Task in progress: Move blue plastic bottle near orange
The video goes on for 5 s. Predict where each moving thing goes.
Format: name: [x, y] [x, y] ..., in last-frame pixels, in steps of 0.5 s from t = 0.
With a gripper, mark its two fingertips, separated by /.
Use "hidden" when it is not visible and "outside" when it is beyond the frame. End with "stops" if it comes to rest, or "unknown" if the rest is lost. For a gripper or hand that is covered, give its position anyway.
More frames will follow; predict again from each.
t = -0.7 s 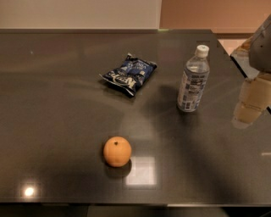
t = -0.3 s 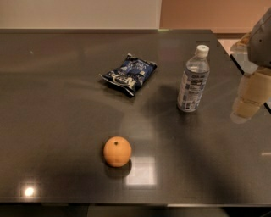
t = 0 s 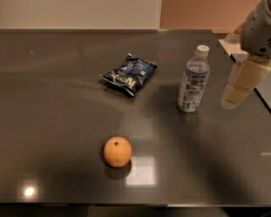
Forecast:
clear plastic bottle with blue label: [194, 81] [194, 81] [194, 81] [194, 81] [194, 81] [194, 81] [192, 81] [190, 81] [188, 81] [185, 89] [182, 102]
robot gripper: [227, 105]/[226, 39] [219, 88]/[226, 29] [214, 84]/[223, 31] [210, 86]/[218, 39] [205, 88]/[211, 45] [200, 88]/[207, 49] [197, 87]/[203, 53] [194, 84]/[200, 57] [192, 81]/[196, 61] [190, 91]/[194, 67] [188, 106]/[190, 78]

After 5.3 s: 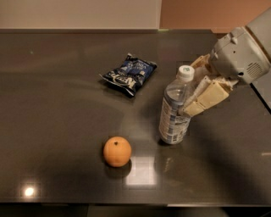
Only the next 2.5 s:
clear plastic bottle with blue label: [177, 107] [171, 112] [167, 116] [165, 119] [162, 123] [161, 122]
robot gripper: [182, 112]/[184, 84] [176, 117]/[177, 89] [173, 121]/[174, 93] [171, 125]/[171, 97] [169, 129]/[168, 101] [166, 129]/[167, 101]

